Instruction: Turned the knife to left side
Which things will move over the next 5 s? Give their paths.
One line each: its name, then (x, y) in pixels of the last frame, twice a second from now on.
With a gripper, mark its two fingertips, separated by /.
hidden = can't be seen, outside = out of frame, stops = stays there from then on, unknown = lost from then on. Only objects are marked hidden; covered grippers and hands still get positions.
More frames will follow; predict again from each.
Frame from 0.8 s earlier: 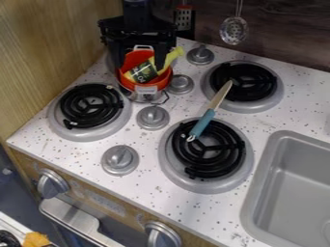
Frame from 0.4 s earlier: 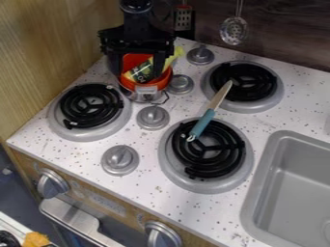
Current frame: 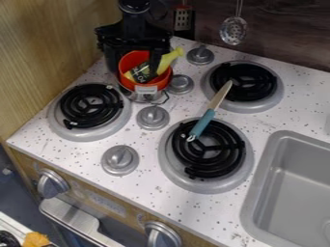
toy knife with teal handle: (210, 110) (210, 110) (210, 110) (210, 110) (210, 110) (210, 110) (210, 110) (209, 110) (208, 108) (206, 106) (204, 100)
black robot gripper: (113, 73)/(153, 75) (123, 75)/(163, 78) (155, 79)/(197, 84) (188, 83)/(231, 90) (199, 92)/(238, 102) (201, 102)/(237, 112) (198, 107)/(231, 117) (197, 110)/(223, 118) (200, 114)/(217, 117) (201, 116)/(210, 115) (196, 111)/(204, 108)

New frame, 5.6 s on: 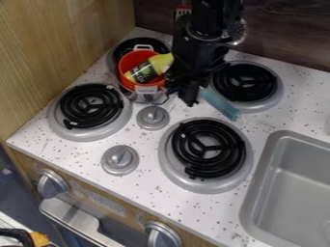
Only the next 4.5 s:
toy knife with teal handle: (202, 92) (170, 97) (147, 108) (142, 120) (141, 126) (143, 128) stops
black robot gripper: (190, 105)/(197, 99) (159, 111)/(163, 104) (136, 122)/(139, 115) (132, 132)/(136, 124) (131, 136)/(136, 128) (132, 130)/(148, 113) (131, 111)/(154, 93) (128, 95)/(162, 78) (124, 80)/(166, 76) (115, 75)/(152, 75)

